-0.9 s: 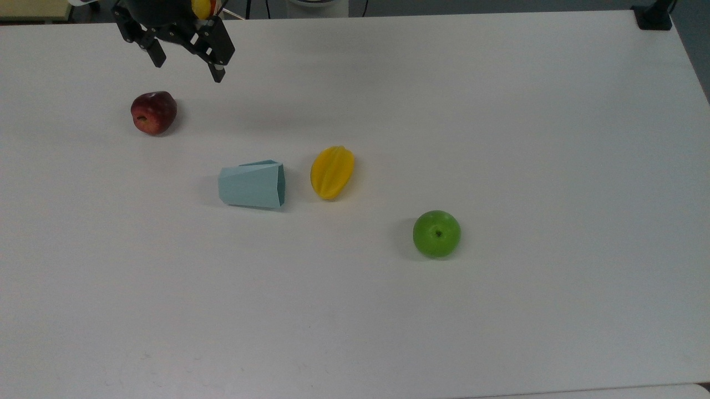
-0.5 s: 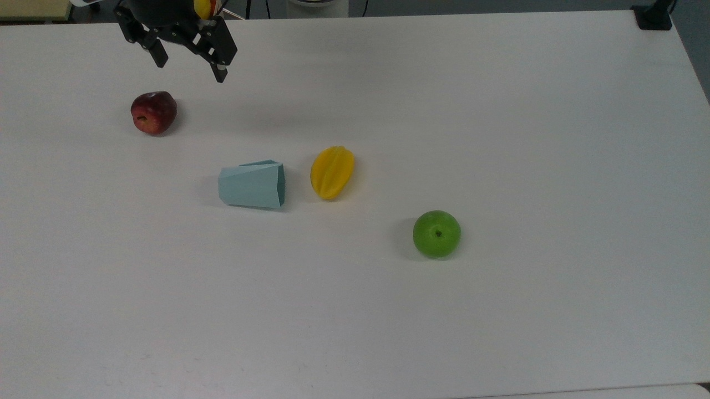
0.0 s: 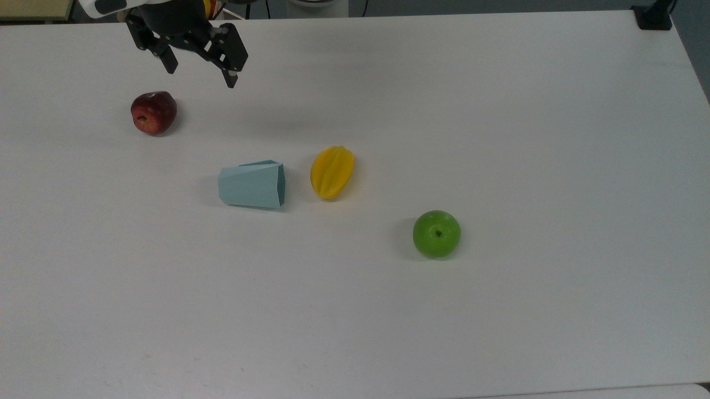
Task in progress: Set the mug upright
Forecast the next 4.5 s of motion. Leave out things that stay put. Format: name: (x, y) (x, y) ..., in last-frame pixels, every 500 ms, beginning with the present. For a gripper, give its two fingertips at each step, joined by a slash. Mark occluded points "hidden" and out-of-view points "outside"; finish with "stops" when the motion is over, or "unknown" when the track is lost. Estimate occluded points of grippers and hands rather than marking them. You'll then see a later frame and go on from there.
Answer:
light blue faceted mug: (252, 184) (252, 184) (252, 184) (246, 184) (241, 184) (244, 184) (263, 184) (268, 194) (273, 195) (274, 195)
gripper: (178, 71)/(230, 83) (219, 122)/(274, 133) (232, 158)/(281, 170) (224, 165)/(270, 176) (224, 169)/(263, 177) (227, 175)/(236, 177) (239, 175)/(242, 176) (247, 189)/(250, 189) (244, 188)/(262, 193) (225, 172)/(273, 186)

